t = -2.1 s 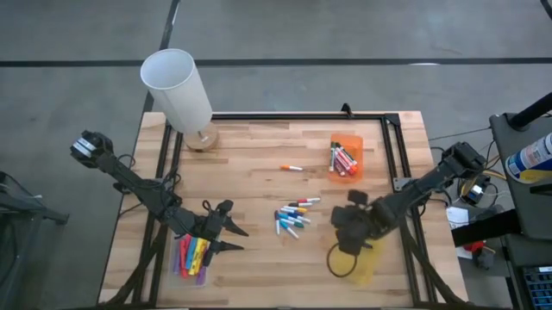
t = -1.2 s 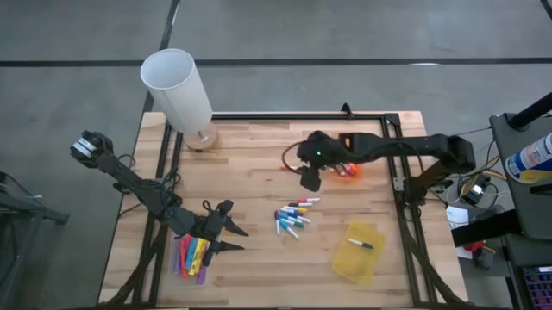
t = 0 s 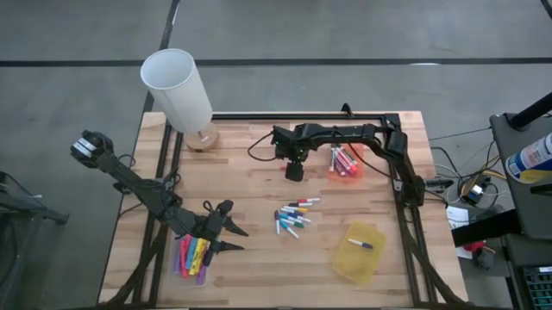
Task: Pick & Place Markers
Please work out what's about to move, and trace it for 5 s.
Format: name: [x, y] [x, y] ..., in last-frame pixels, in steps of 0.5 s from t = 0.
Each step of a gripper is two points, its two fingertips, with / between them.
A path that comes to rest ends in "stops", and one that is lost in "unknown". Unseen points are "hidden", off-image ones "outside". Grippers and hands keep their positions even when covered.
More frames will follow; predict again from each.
robot's right gripper: [292, 169]/[293, 160] [293, 171]/[294, 163] [296, 168]/[296, 167] [303, 173]/[303, 173] [292, 174]/[292, 172] [293, 173]/[295, 165] [296, 168]/[298, 161] [297, 171]/[299, 166] [298, 172]/[298, 171] [305, 191]/[305, 189] [327, 225]/[327, 224]

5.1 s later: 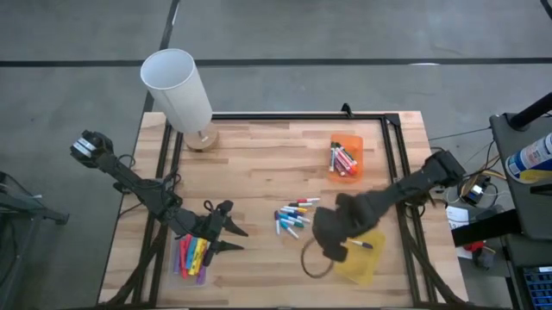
robot's right gripper: [332, 233]/[333, 231] [354, 248]/[355, 247] [360, 251]/[361, 249] [357, 249]/[359, 242] [326, 224]/[327, 217] [309, 202]/[309, 192] [309, 197]/[309, 190] [310, 202]/[311, 196] [311, 203]/[311, 197] stops

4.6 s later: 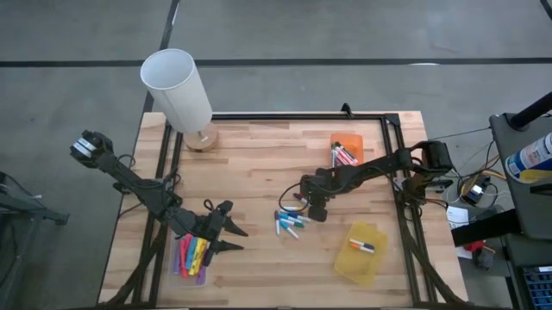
red-capped marker: [306, 201] [302, 199] hidden hidden hidden hidden hidden hidden hidden [366, 234] [366, 234]
robot's right gripper: [311, 203]/[312, 199] [305, 201]/[306, 201] [299, 207]/[299, 206] [326, 239]/[327, 238] [357, 249]/[357, 248] [366, 251]/[367, 249] [368, 247]/[371, 243] [361, 232]/[364, 226] [312, 236]/[313, 229] [291, 233]/[293, 229] [291, 237]/[293, 233]

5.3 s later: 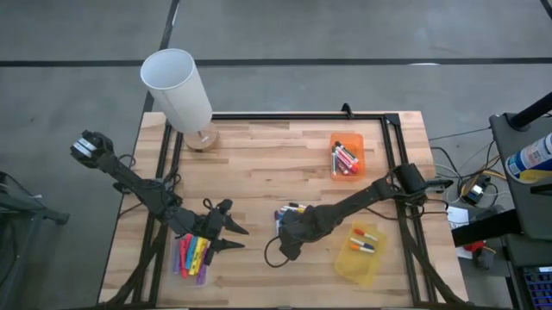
robot's right gripper: [291, 237]/[294, 233] [293, 236]/[293, 235] [299, 236]/[299, 235] [322, 244]/[323, 243] [340, 254]/[341, 254] [347, 255]/[348, 254] [356, 262]/[357, 262] [363, 264]/[364, 263] [371, 257]/[373, 255] [360, 256]/[369, 250] [320, 250]/[327, 243]

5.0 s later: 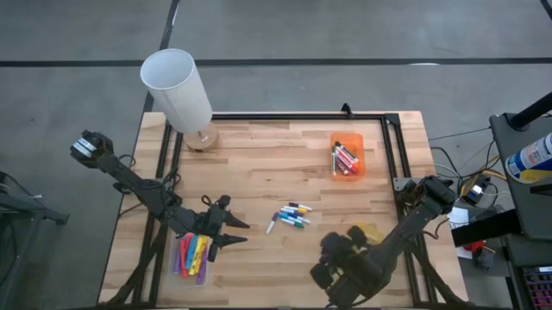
robot's right gripper: [320, 250]/[327, 243] [293, 238]/[297, 230] [296, 228]/[298, 223] [294, 229]/[295, 225] [296, 230]/[297, 226] [296, 230]/[297, 227] [293, 237]/[294, 234] [293, 229]/[294, 222] [297, 230]/[297, 225] [297, 231]/[297, 230] [302, 236]/[302, 235]

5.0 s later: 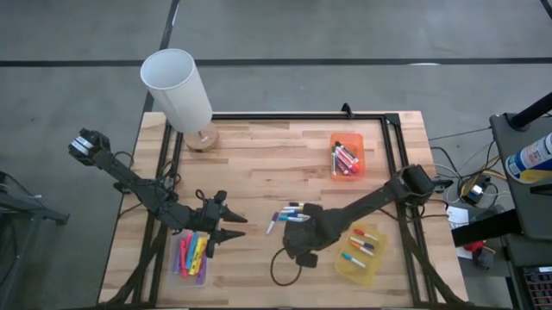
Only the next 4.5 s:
robot's right gripper: [302, 236]/[302, 235] [327, 253]/[327, 251] [355, 263]/[355, 262] [366, 251]/[367, 249] [367, 246]/[370, 240] [332, 235]/[335, 228] [298, 223]/[298, 216] [299, 203]/[300, 197] stops

